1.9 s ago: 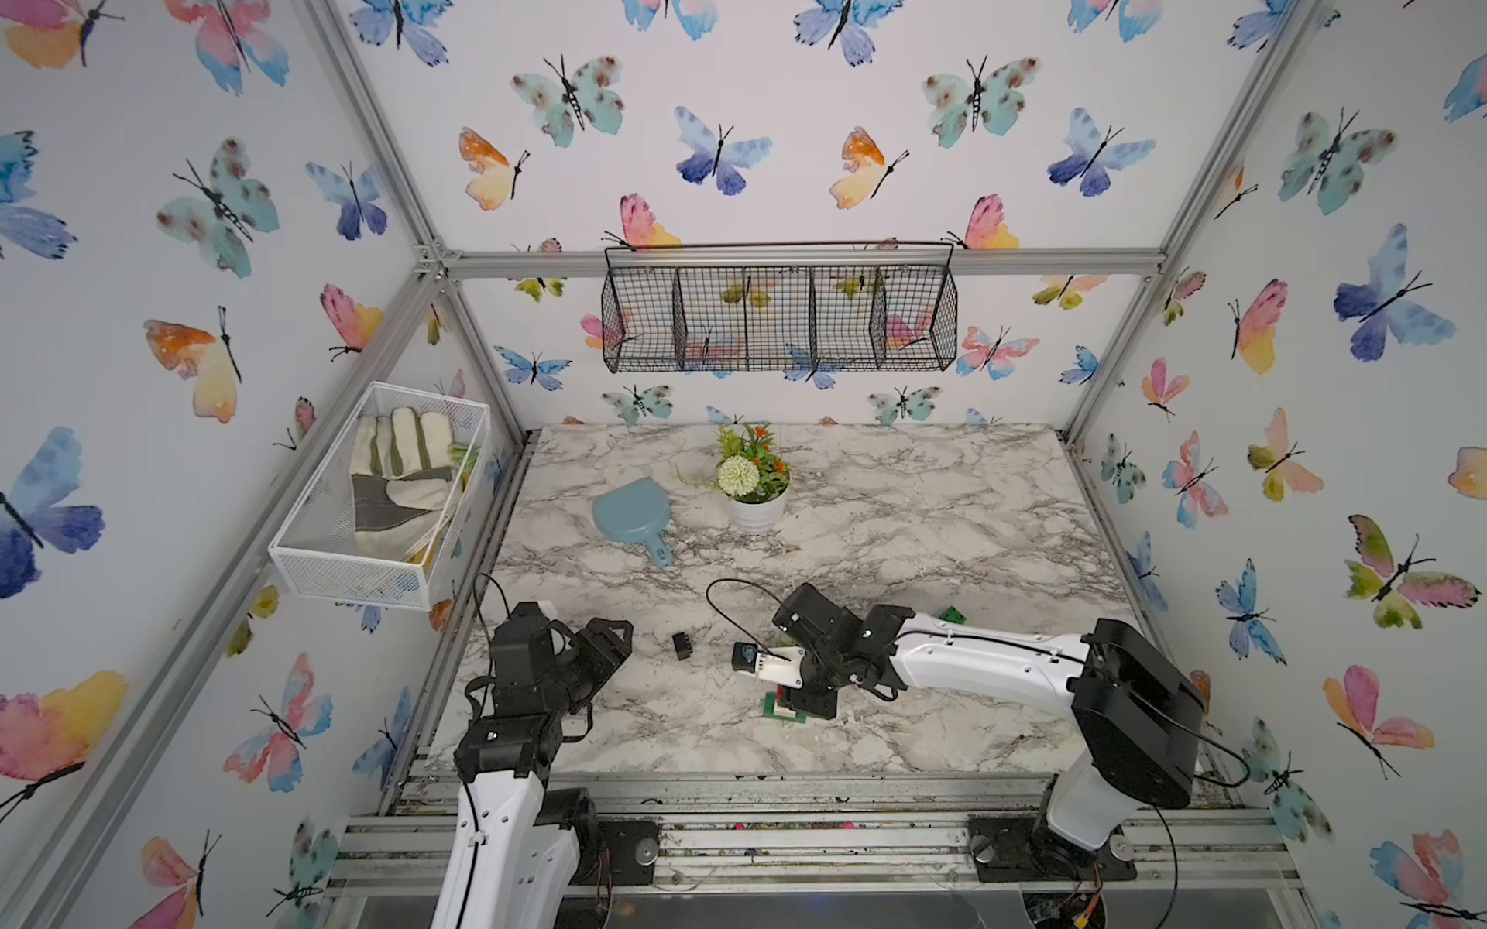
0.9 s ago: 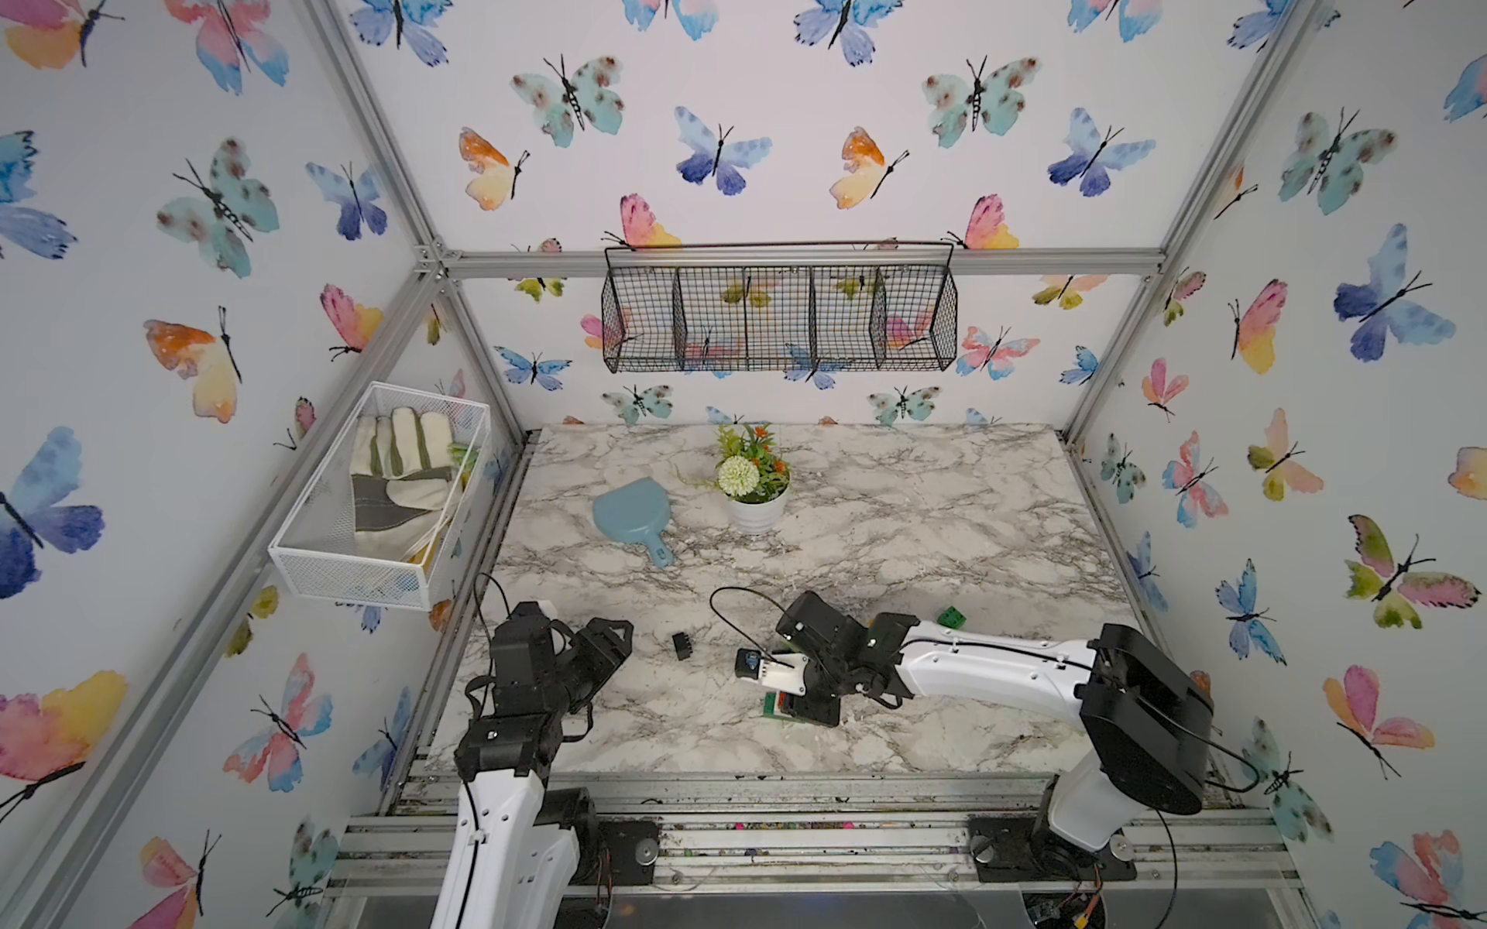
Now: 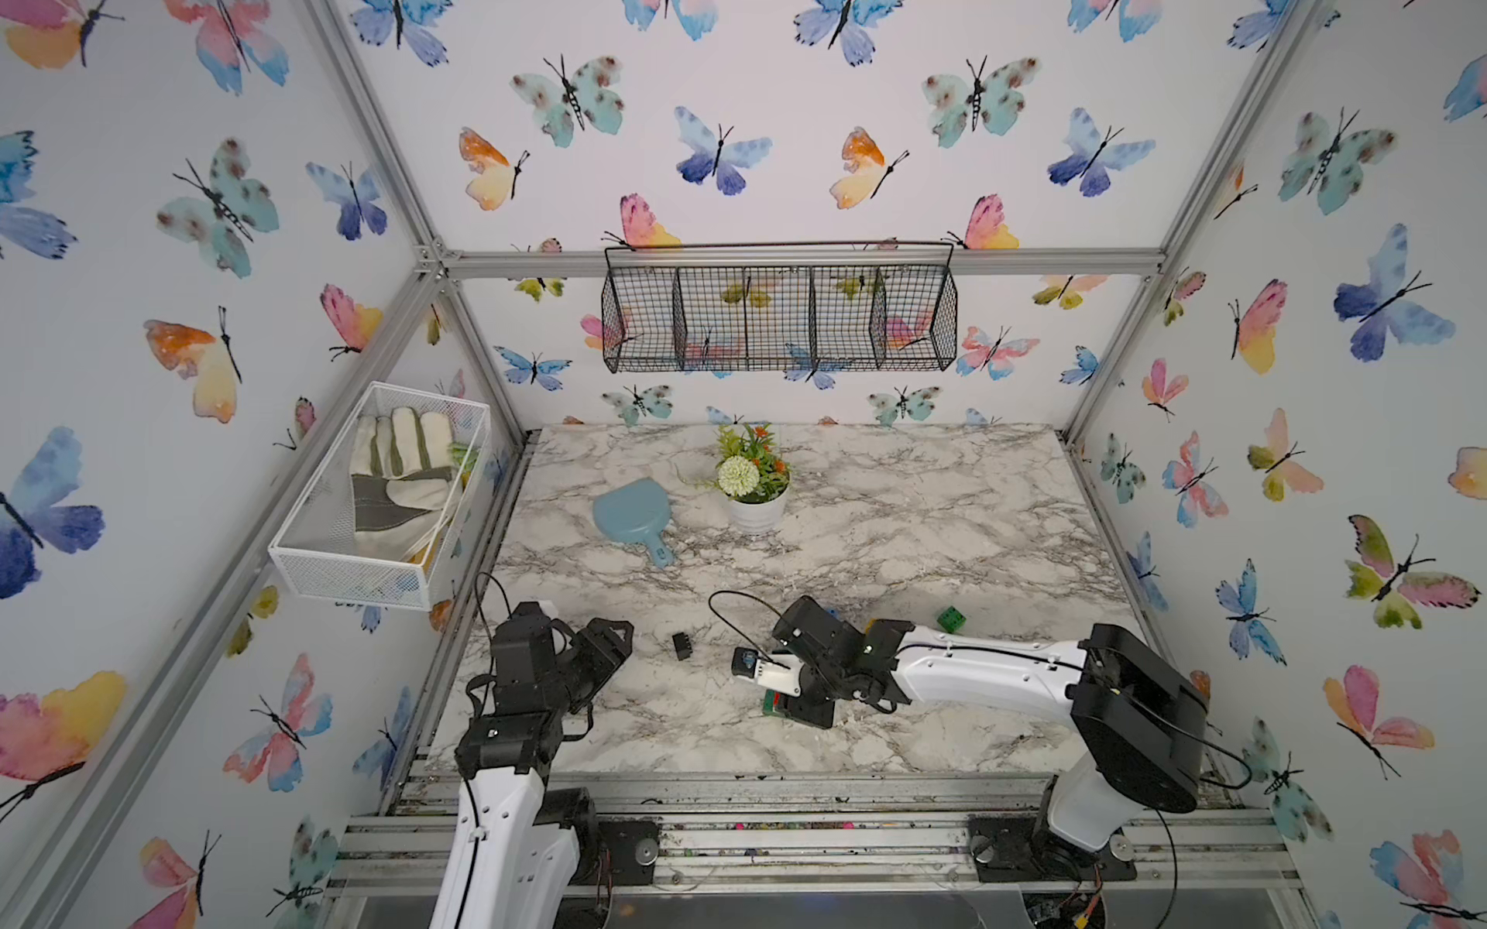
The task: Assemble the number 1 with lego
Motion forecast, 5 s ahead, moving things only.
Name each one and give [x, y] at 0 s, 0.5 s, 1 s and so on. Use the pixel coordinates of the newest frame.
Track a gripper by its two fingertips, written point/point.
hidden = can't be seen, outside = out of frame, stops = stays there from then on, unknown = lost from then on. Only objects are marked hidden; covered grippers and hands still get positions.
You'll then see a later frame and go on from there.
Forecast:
robot's left gripper: [605, 656]/[630, 626] [610, 657]/[635, 627] [702, 663]/[730, 650] [764, 689]/[784, 685] [767, 692]/[783, 688] [771, 692]/[782, 689] [771, 694]/[781, 692] [762, 688]/[782, 684] [697, 646]/[735, 632] [659, 646]/[694, 634] [670, 647]/[690, 642]
robot's right gripper: [777, 705]/[781, 685] [762, 711]/[776, 664] [779, 664]/[802, 652] [781, 693]/[799, 691] [782, 694]/[800, 693] [785, 687]/[796, 686] [785, 684]/[792, 684] [779, 678]/[802, 675] [789, 645]/[813, 641] stops

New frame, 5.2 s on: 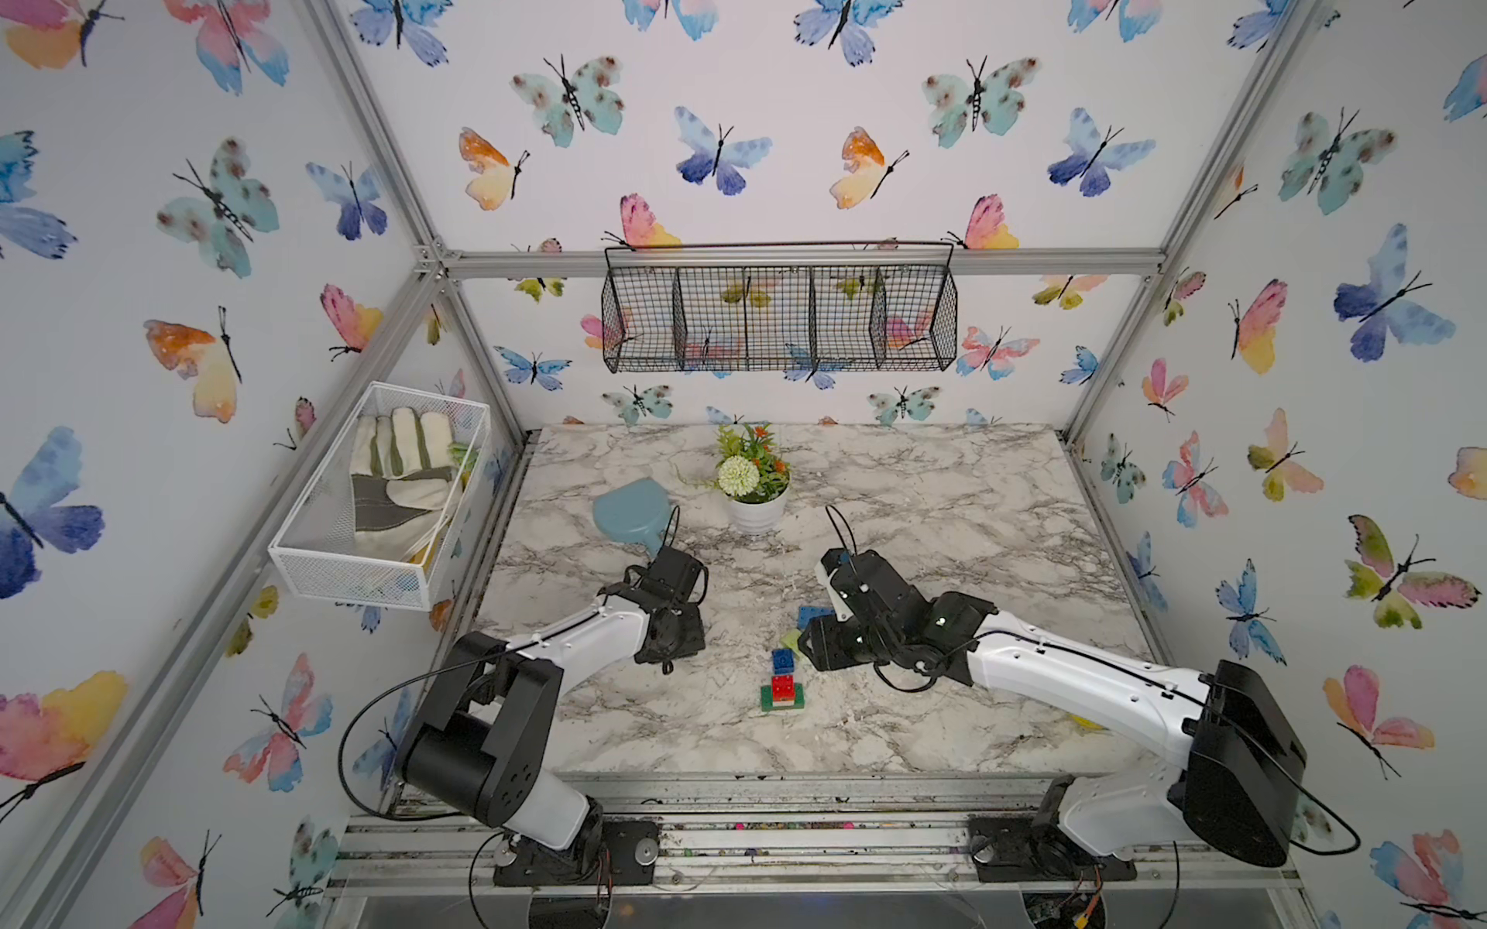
black lego brick: hidden [750, 636] [759, 638] [763, 640] [766, 648] [774, 660] [781, 671] hidden [788, 687] stops
robot's left gripper: [674, 645]/[689, 642] [726, 618]/[738, 615] [755, 639]/[763, 636] [757, 637]/[765, 634] [755, 635]/[764, 632] [740, 634]/[768, 625] [679, 626]/[721, 609] [644, 660]/[689, 629] [638, 677]/[679, 642] stops
robot's right gripper: [799, 640]/[823, 636] [796, 639]/[815, 607] [767, 653]/[773, 605] [751, 664]/[755, 621] [744, 647]/[748, 621] [746, 646]/[750, 622] [776, 675]/[779, 651] [794, 687]/[792, 662] [788, 695]/[783, 672] stops

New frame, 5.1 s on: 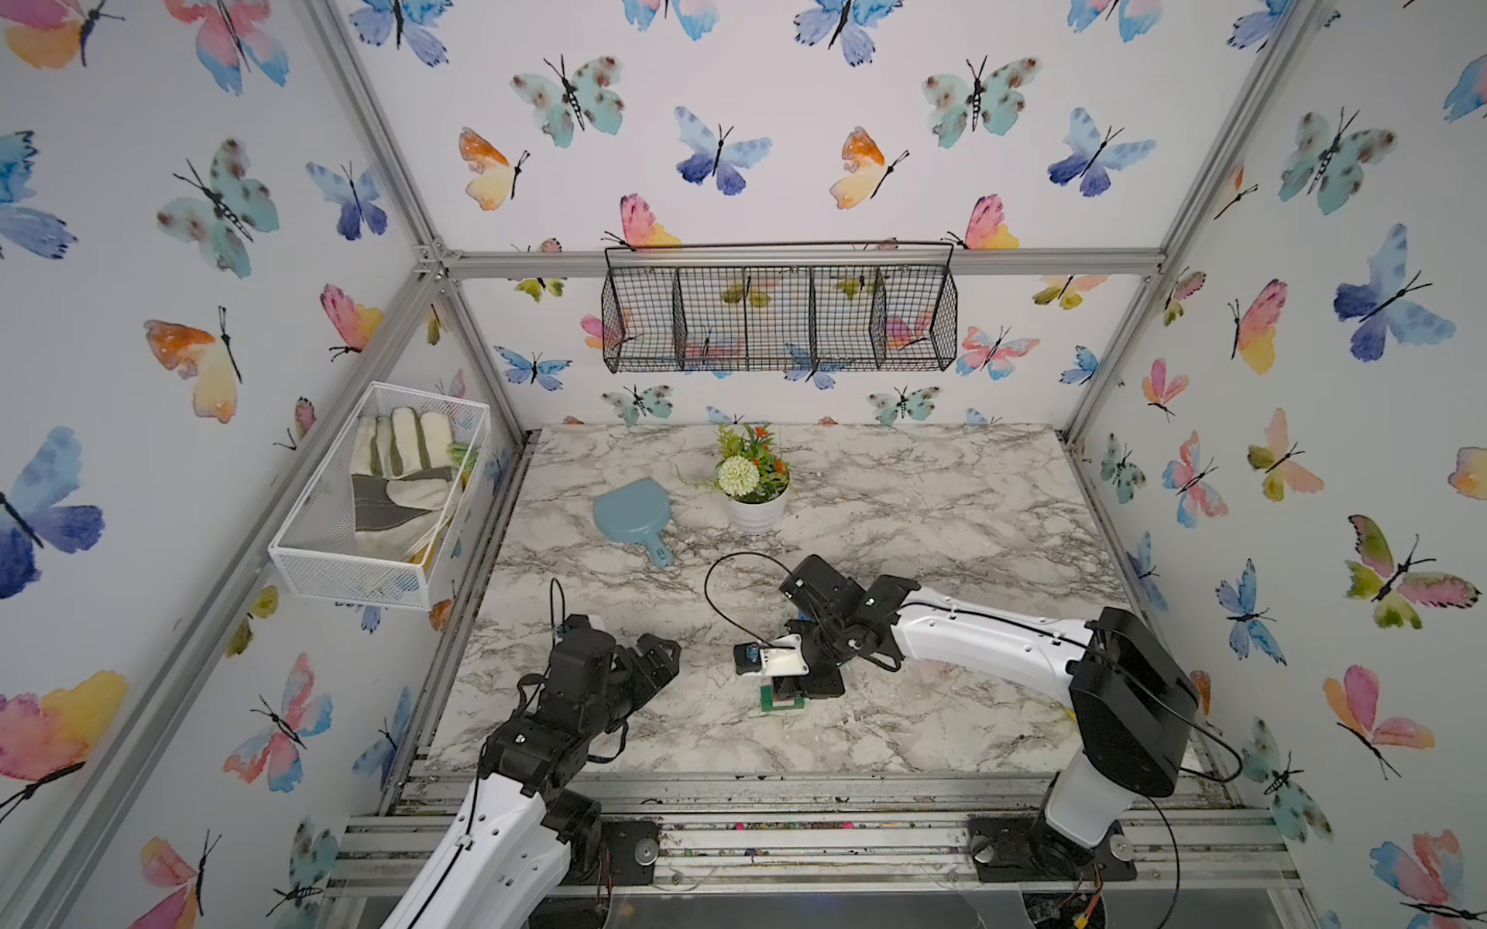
robot's left gripper: [638, 684]/[677, 648] [638, 684]/[677, 648] [639, 685]/[677, 648] [639, 685]/[678, 648] [686, 675]/[716, 653] [753, 686]/[774, 677] [762, 679]/[778, 672] [765, 681]/[777, 676] [768, 683]/[778, 679] [759, 648]/[785, 642] [709, 633]/[739, 624]
robot's right gripper: [777, 694]/[773, 672] [775, 691]/[771, 669] [775, 694]/[772, 673] [773, 699]/[771, 667] [792, 659]/[804, 642] [791, 678]/[807, 675] [778, 672]/[791, 670] [783, 678]/[792, 677] [783, 677]/[792, 676] [781, 637]/[805, 633] [805, 631]/[826, 606]

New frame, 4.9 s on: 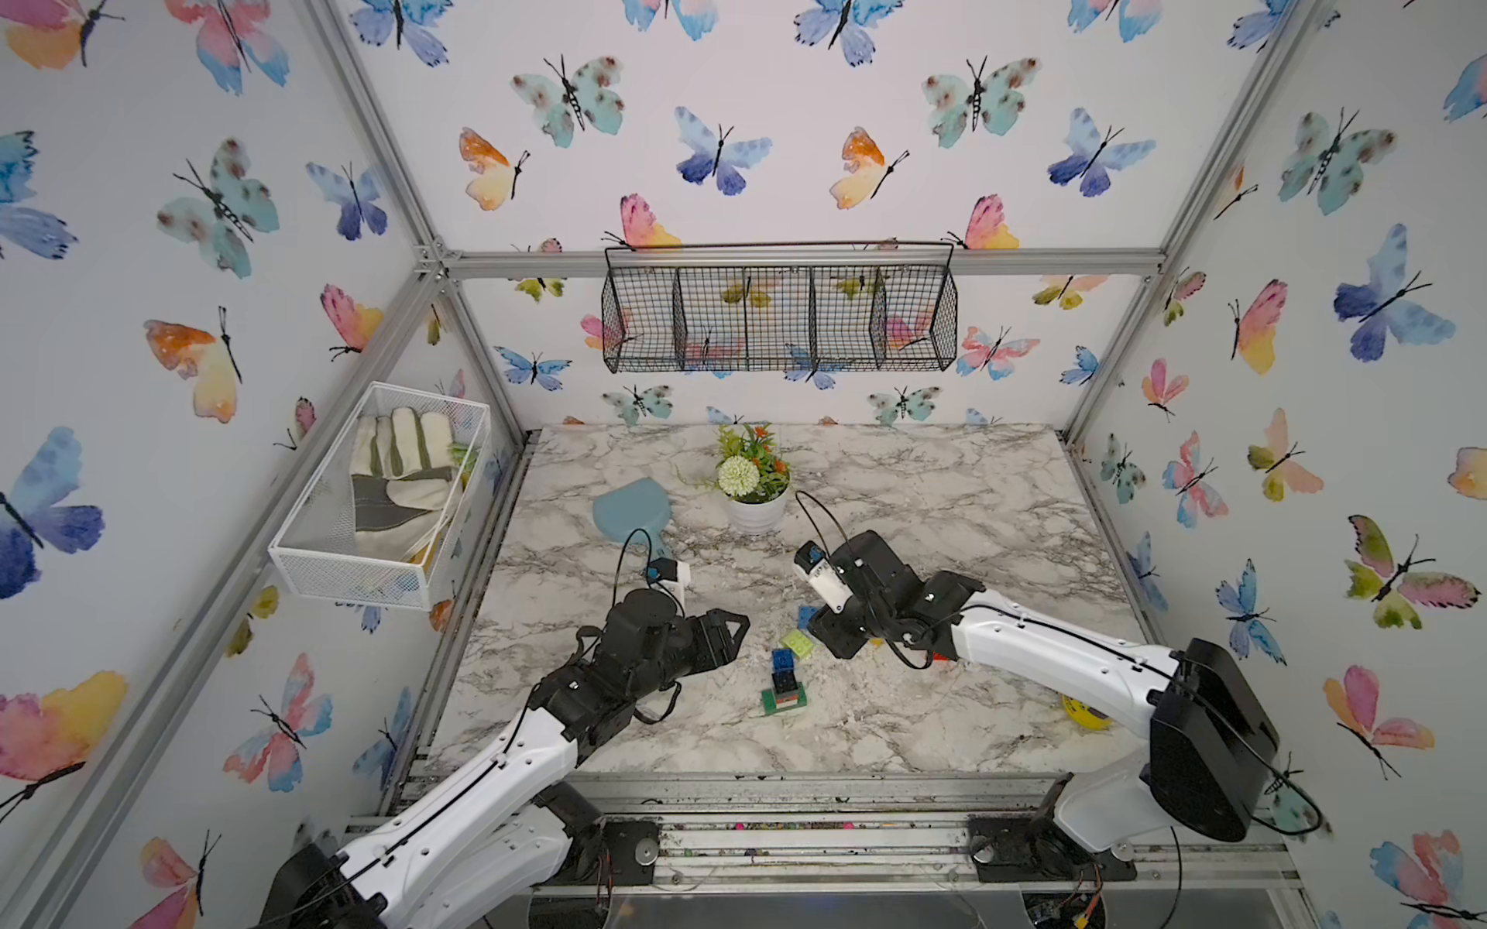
lime green lego brick: [797, 643] hidden hidden hidden hidden [797, 629] [802, 620] [787, 655] [778, 671] [771, 676] [776, 683]
robot's left gripper: [718, 630]/[748, 622] [693, 638]/[724, 625] [689, 639]/[720, 625] [686, 638]/[716, 623] [680, 641]/[710, 624] [674, 639]/[703, 621] [670, 651]/[699, 632] [663, 654]/[693, 636] stops
robot's right gripper: [807, 626]/[830, 604] [792, 653]/[813, 625] [788, 652]/[806, 631] [791, 650]/[807, 631] [791, 651]/[805, 635] [794, 644]/[806, 631] [803, 622]/[810, 601] [798, 666]/[792, 643] [785, 686]/[777, 665] stops

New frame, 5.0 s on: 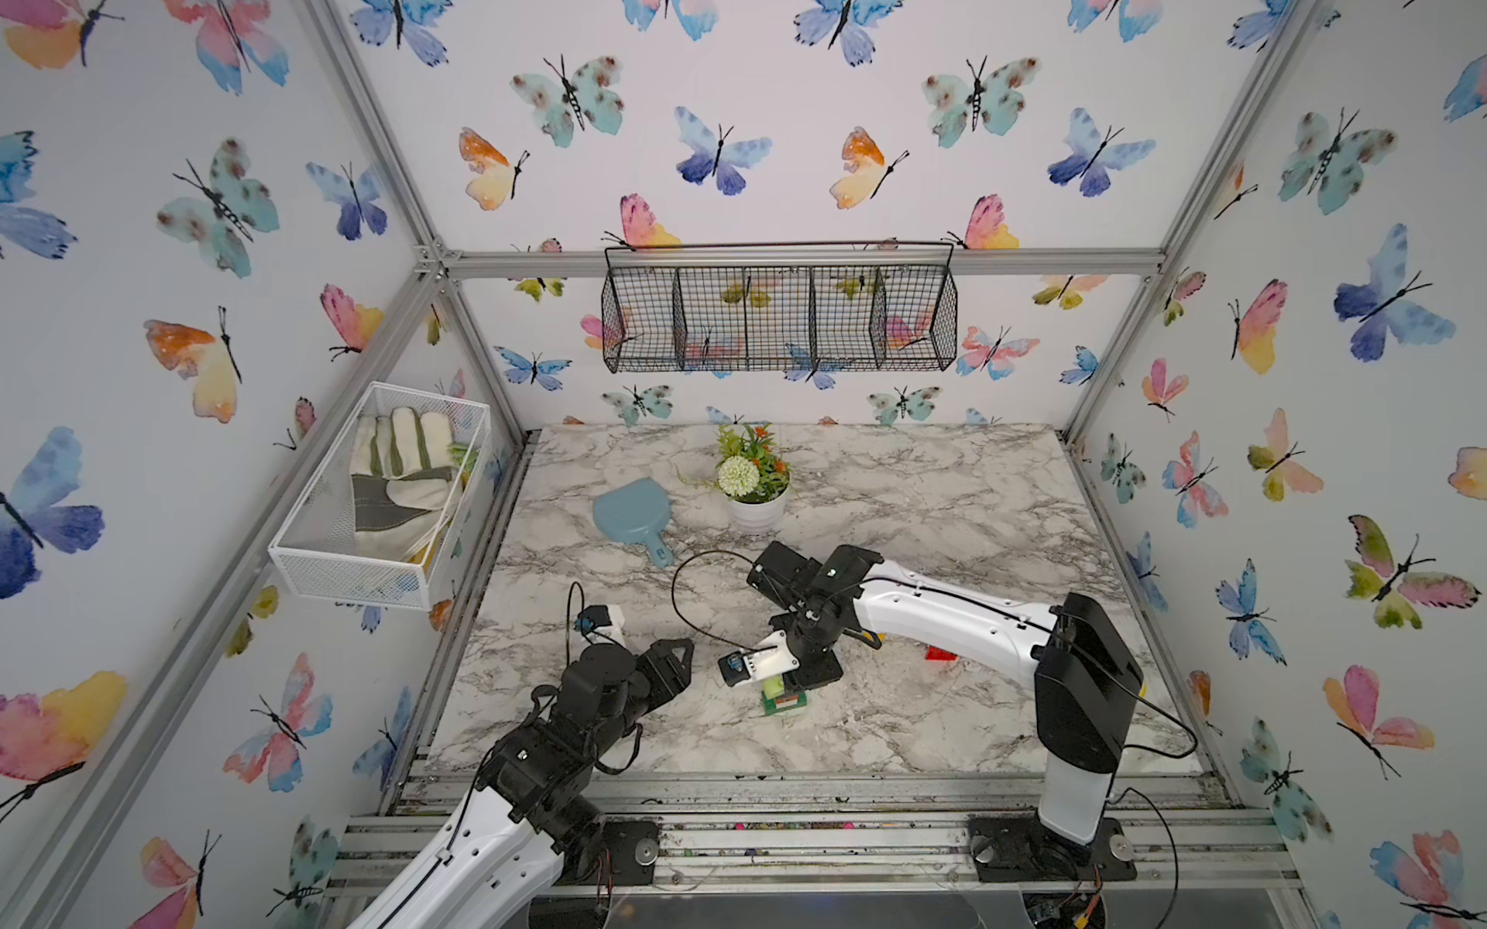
robot's left gripper: [658, 662]/[689, 644] [658, 662]/[689, 644] [658, 662]/[689, 644] [658, 662]/[689, 644] [658, 662]/[689, 644] [658, 662]/[689, 644] [659, 663]/[694, 644] [716, 678]/[751, 665] [743, 683]/[771, 673] stops
robot's right gripper: [785, 689]/[777, 669] [785, 688]/[777, 668] [781, 685]/[773, 665] [787, 688]/[779, 667] [784, 689]/[777, 668] [783, 690]/[776, 669] [775, 689]/[770, 646] [786, 657]/[802, 648] [779, 667]/[792, 663] stops

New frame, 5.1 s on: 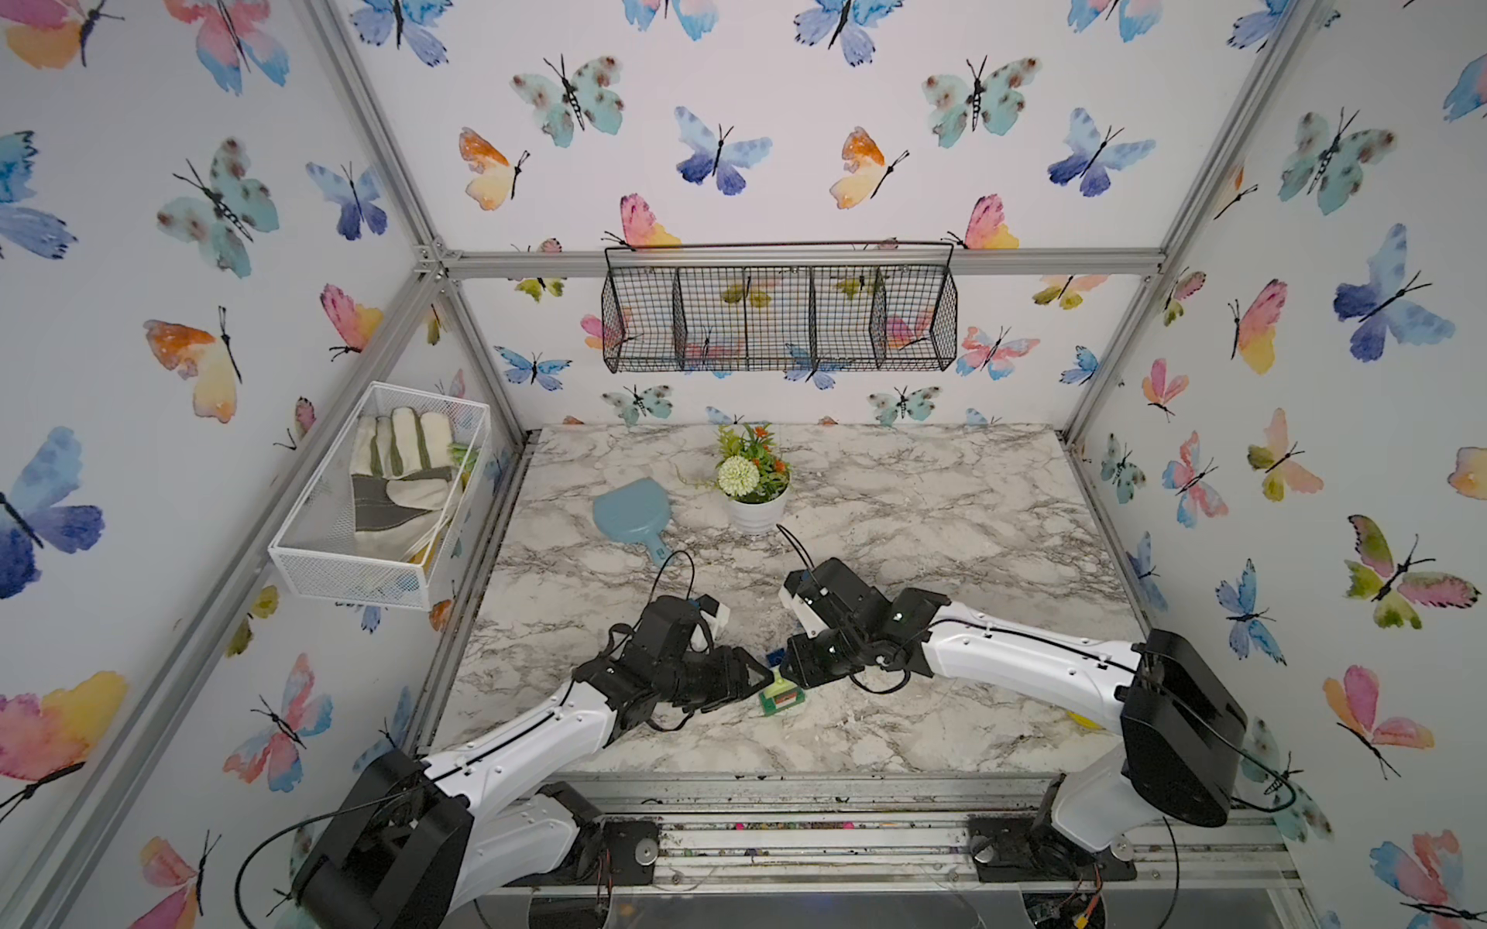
long green lego brick: [781, 697] [781, 697] [781, 697] [781, 697] [781, 697] [781, 697] [785, 694] [811, 674] [864, 708] stops
white lego brick: [783, 694] [783, 694] [783, 694] [783, 694] [783, 694] hidden hidden hidden hidden [870, 696] [871, 695]
red lego brick: [783, 690] [783, 690] [783, 690] [783, 690] [783, 690] hidden hidden hidden hidden hidden [864, 683]
lime green lego brick: [778, 680] [778, 679] [778, 678] [778, 678] [778, 678] [778, 676] [778, 664] [797, 625] hidden hidden [853, 664]
robot's left gripper: [751, 687]/[773, 678] [739, 665]/[774, 654] [703, 648]/[737, 633] [689, 645]/[720, 625] stops
robot's right gripper: [780, 670]/[790, 668] [777, 639]/[808, 630] [831, 694]/[852, 671] [800, 718]/[819, 686] [778, 717]/[800, 684] [773, 694]/[793, 673] [777, 683]/[791, 669] [801, 656]/[820, 647] [849, 694]/[868, 688] [852, 687]/[877, 681] [842, 658]/[883, 651]

